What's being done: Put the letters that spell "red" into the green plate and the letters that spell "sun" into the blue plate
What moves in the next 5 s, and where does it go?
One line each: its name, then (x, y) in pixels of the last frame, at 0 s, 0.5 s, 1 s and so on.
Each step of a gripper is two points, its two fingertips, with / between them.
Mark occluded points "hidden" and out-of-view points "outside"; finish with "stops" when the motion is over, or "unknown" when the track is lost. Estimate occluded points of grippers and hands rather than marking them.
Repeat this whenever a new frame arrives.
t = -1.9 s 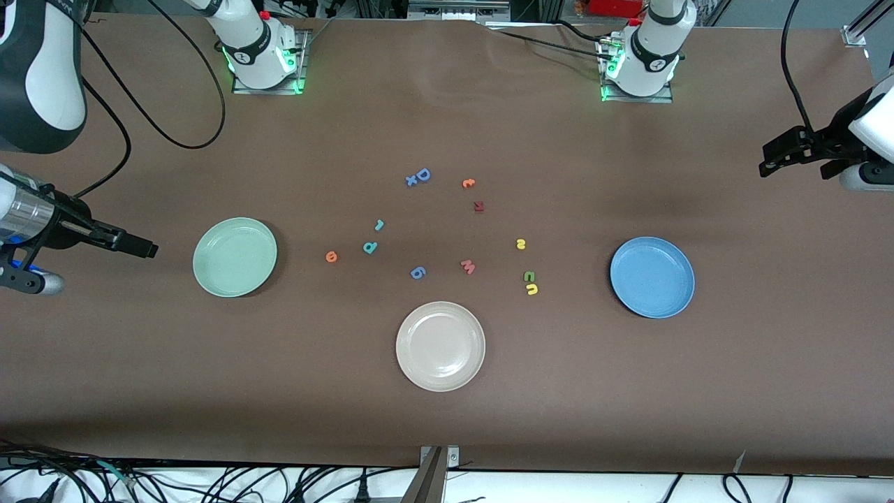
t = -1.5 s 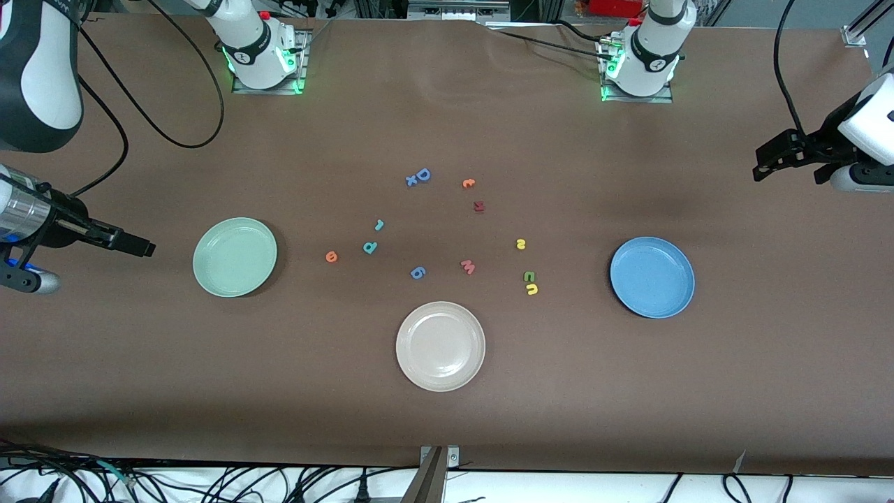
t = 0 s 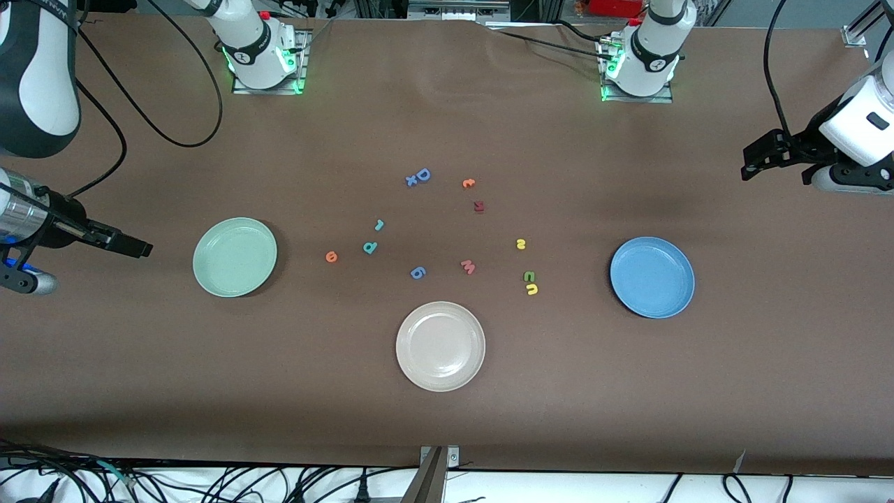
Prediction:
robot's left gripper: (743, 176)/(798, 180) (741, 175)/(797, 179) (741, 175)/(796, 179) (741, 175)/(796, 179) (742, 173)/(797, 177) (741, 172)/(796, 176) (741, 172)/(796, 176) (740, 172)/(795, 176) (737, 173)/(792, 177) (679, 184)/(730, 192) (593, 213)/(639, 216)
robot's right gripper: (105, 234)/(149, 251) (109, 233)/(152, 250) (109, 233)/(153, 250) (112, 233)/(157, 249) (114, 233)/(158, 249) (115, 233)/(159, 249) (115, 234)/(159, 250) (121, 234)/(165, 250) (185, 239)/(226, 256) (268, 241)/(304, 257) (301, 246)/(335, 259)

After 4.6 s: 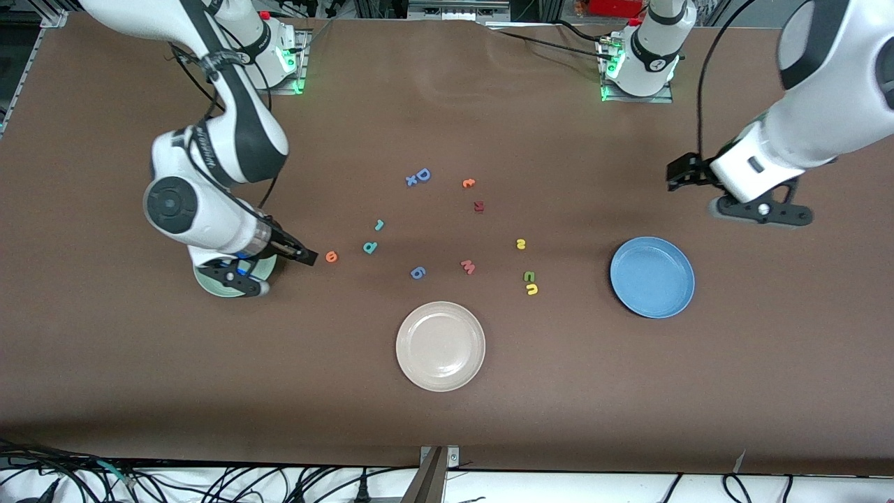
orange letter e: (331, 257) (331, 257) (331, 257) (331, 257) hidden hidden hidden hidden hidden hidden (247, 257)
robot's left gripper: (671, 186)/(722, 194) (585, 215)/(630, 218) (536, 255)/(576, 257) (514, 266)/(551, 267) (506, 271)/(540, 272) (514, 276)/(536, 278) (517, 275)/(529, 276) (530, 274)/(540, 274) (587, 266)/(598, 267) (633, 270)/(644, 272) (624, 270)/(634, 273)
robot's right gripper: (274, 242)/(310, 258) (302, 245)/(336, 259) (321, 244)/(351, 258) (322, 247)/(352, 259) (315, 252)/(345, 263) (317, 252)/(345, 262) (324, 256)/(341, 262) (327, 257)/(338, 261) (317, 255)/(327, 259) (265, 254)/(277, 257) (236, 253)/(249, 255)

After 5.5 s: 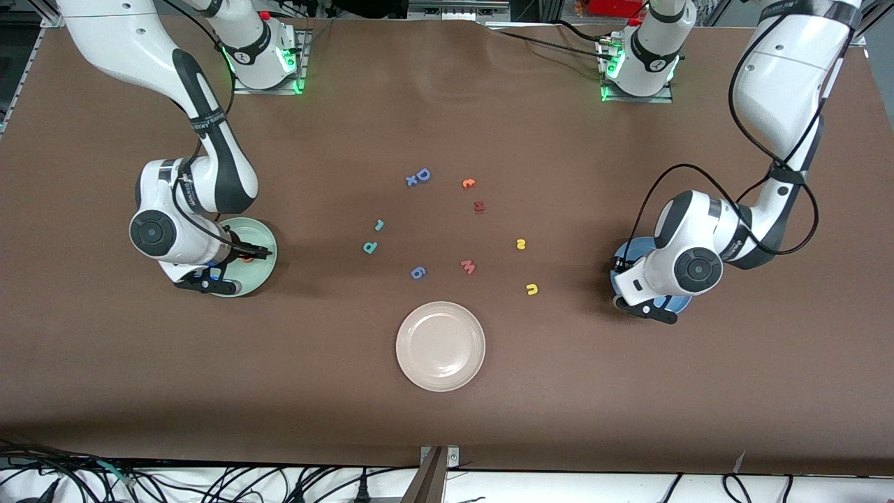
robot's left gripper: (617, 268)/(646, 277) (581, 261)/(620, 270) (533, 277)/(570, 284) (518, 284)/(550, 290) (524, 285)/(539, 289) (525, 287)/(536, 290) (542, 290)/(553, 292) (612, 282)/(624, 286) (659, 284)/(670, 289) (643, 286)/(653, 292) (641, 278)/(671, 292)
robot's right gripper: (235, 250)/(261, 254) (299, 247)/(325, 256) (340, 246)/(371, 262) (350, 248)/(379, 264) (355, 242)/(382, 260) (362, 245)/(378, 255) (366, 247)/(374, 252) (323, 238)/(332, 243) (236, 243)/(246, 245) (231, 253)/(241, 254) (221, 254)/(237, 256)

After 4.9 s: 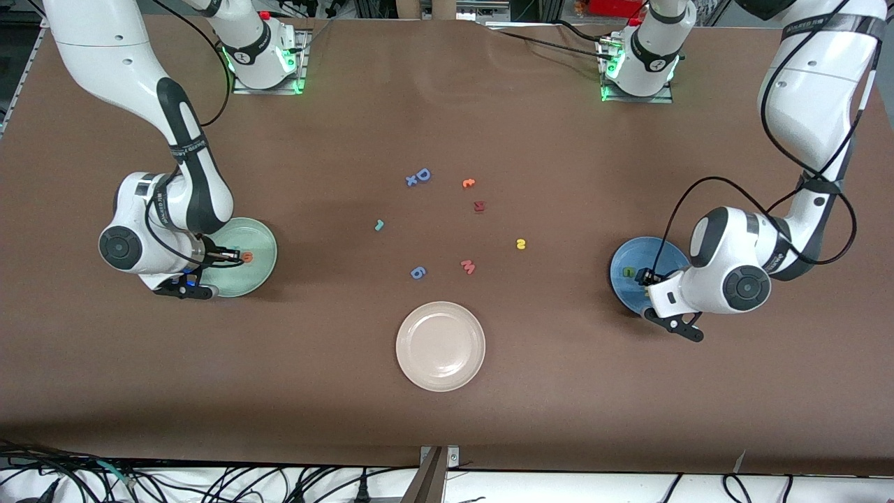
robot's left gripper: (641, 281)/(668, 293) (613, 264)/(650, 278) (536, 244)/(573, 252) (506, 241)/(541, 248) (507, 240)/(539, 246) (508, 239)/(536, 244) (516, 242)/(524, 243) (534, 246)/(543, 248) (597, 254)/(606, 256) (660, 257)/(668, 261) (652, 254)/(660, 259)
robot's right gripper: (223, 254)/(236, 256) (217, 247)/(253, 254) (307, 223)/(339, 239) (361, 217)/(388, 235) (366, 220)/(386, 235) (370, 219)/(389, 232) (376, 221)/(388, 229) (380, 223)/(385, 227) (380, 223)/(385, 227) (338, 220)/(344, 224) (259, 226)/(265, 228)

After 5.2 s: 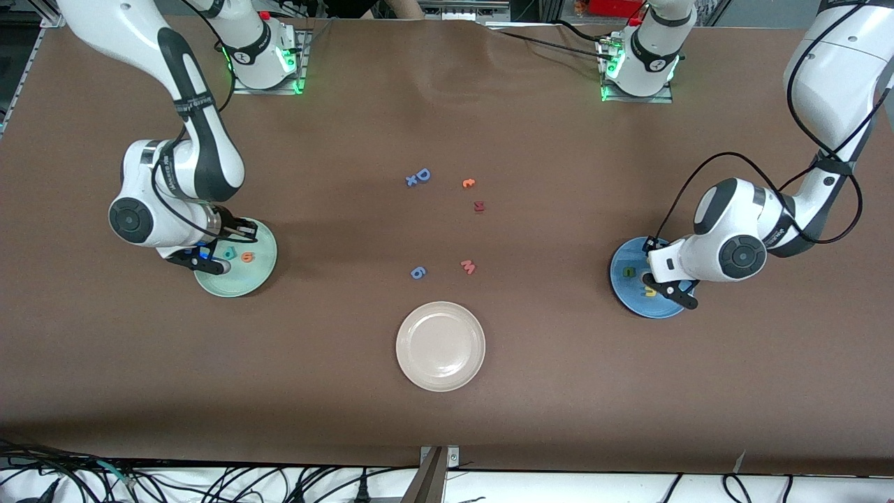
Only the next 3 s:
robot's left gripper: (648, 252)/(664, 261) (649, 241)/(686, 262) (646, 201)/(692, 222) (661, 181)/(717, 194) (715, 194)/(773, 196) (712, 188)/(768, 189) (714, 183)/(770, 184)
robot's right gripper: (246, 224)/(252, 226) (237, 229)/(245, 231) (212, 233)/(244, 240) (159, 223)/(200, 233) (104, 207)/(151, 216) (54, 200)/(105, 209) (47, 189)/(99, 197)

